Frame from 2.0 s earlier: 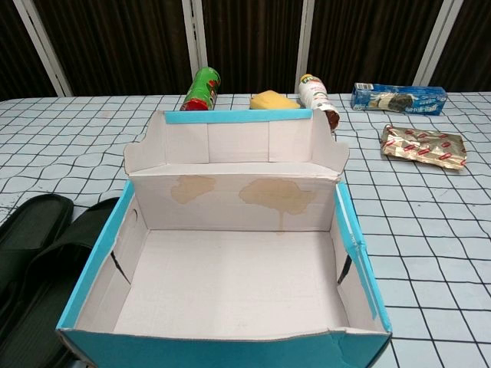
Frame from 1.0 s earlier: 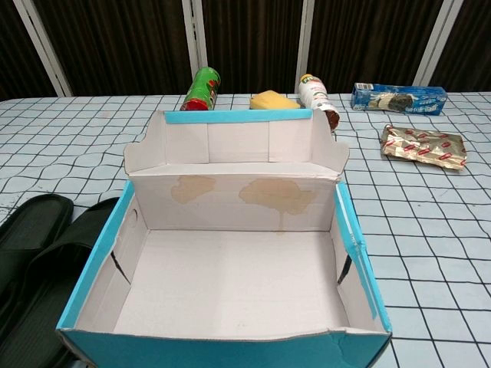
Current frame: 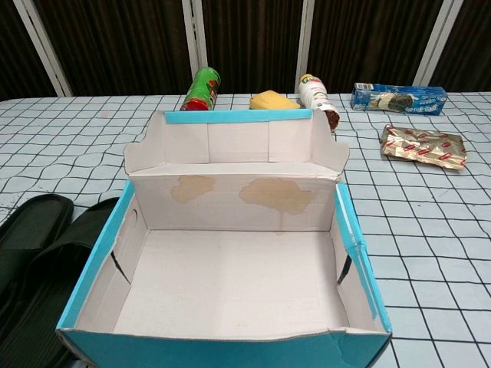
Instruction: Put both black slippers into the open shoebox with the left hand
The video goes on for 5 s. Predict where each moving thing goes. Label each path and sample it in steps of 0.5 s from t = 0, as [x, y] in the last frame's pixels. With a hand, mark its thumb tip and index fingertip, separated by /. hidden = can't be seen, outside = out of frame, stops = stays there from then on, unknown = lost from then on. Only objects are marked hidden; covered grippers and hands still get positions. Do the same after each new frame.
black slipper: [11, 265] [11, 265] [11, 265] [10, 264] [5, 249] [0, 219] hidden [159, 69] [199, 120] [226, 156] [237, 179]
five-fingered robot hand: outside outside outside outside outside outside outside [99, 62]/[166, 58] [154, 122]/[210, 128] [187, 163]/[236, 177] [197, 194]/[243, 209]

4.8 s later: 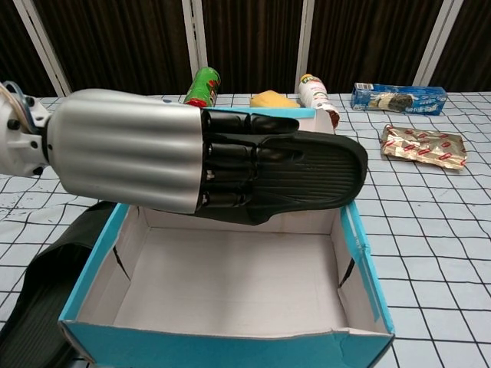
black slipper: [242, 173] [231, 189] [219, 199] [210, 209] [205, 217] [202, 222] [198, 220] [202, 211] [213, 210] [212, 221] [211, 222]
black slipper: [55, 290] [55, 290] [54, 290] [49, 290] [43, 290] [38, 290] [36, 290] [40, 289] [44, 288] stops
open turquoise shoebox: [230, 248] [228, 247] [222, 246] [215, 247] [209, 247] [202, 247] [201, 243] [213, 239] [226, 238] stops
five-fingered robot hand: [201, 184]/[249, 198] [190, 210]/[236, 227] [184, 221]/[228, 239] [180, 229]/[224, 248] [177, 239]/[221, 259] [176, 246]/[220, 267] [174, 246]/[218, 269] [177, 239]/[229, 259] [180, 228]/[251, 242] [167, 210]/[254, 218] [107, 176]/[184, 131]

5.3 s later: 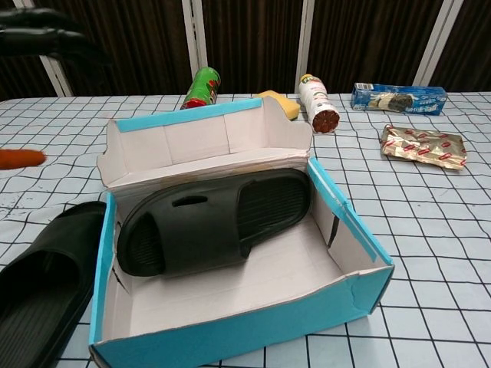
black slipper: [44, 288] [44, 288] [44, 288] [44, 288] [44, 289] [43, 290] [38, 289] [26, 261] [0, 155] [35, 23] [185, 105]
five-fingered robot hand: [45, 158]/[107, 60] [0, 238]/[14, 153] [1, 255]/[40, 186] [11, 262]/[64, 194] [35, 267]/[80, 206] [48, 272]/[85, 215] [45, 273]/[78, 218] [41, 258]/[71, 205] outside outside [202, 105]/[295, 81]

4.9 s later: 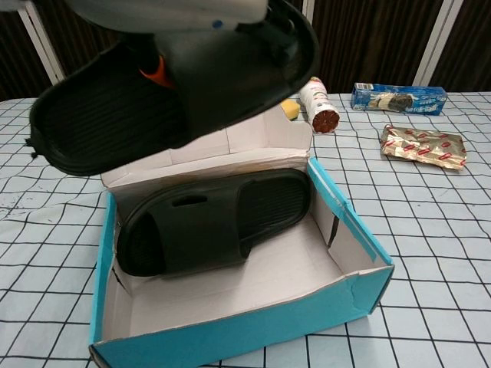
black slipper: [211, 222] [211, 222] [212, 222] [212, 220] [209, 219] [206, 218] [203, 215] [201, 211] stops
black slipper: [175, 84] [221, 167] [249, 205] [249, 223] [234, 229] [228, 239] [224, 246] [223, 247] [225, 259] stops
open turquoise shoebox: [226, 238] [226, 238] [228, 237] [228, 237] [223, 236] [221, 236] [218, 234] [215, 230] stops
five-fingered robot hand: [188, 86]/[281, 60] [247, 166]/[341, 151] [280, 211]/[372, 207] [285, 231]/[369, 235] [268, 239]/[345, 243] [261, 249]/[336, 256] [255, 254]/[331, 261] [250, 249]/[336, 251] [242, 257]/[349, 252] [184, 192]/[298, 94] outside

